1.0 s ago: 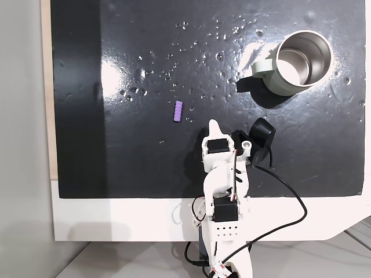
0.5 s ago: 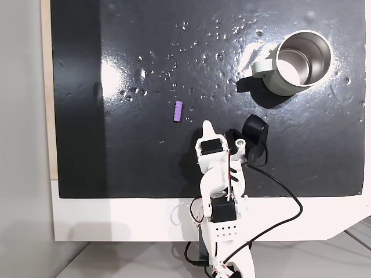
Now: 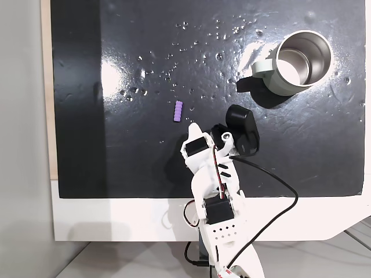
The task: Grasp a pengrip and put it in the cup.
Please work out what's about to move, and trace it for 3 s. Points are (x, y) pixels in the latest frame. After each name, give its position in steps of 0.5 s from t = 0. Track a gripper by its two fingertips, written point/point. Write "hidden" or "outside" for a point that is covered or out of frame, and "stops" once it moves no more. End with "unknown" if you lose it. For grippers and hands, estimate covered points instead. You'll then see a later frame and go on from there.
gripper: (197, 122)/(197, 122) (182, 114)/(182, 114) (182, 110)/(168, 105) (186, 117)/(172, 112) (185, 114)/(184, 114) (199, 102)/(198, 102) (260, 86)/(260, 85)

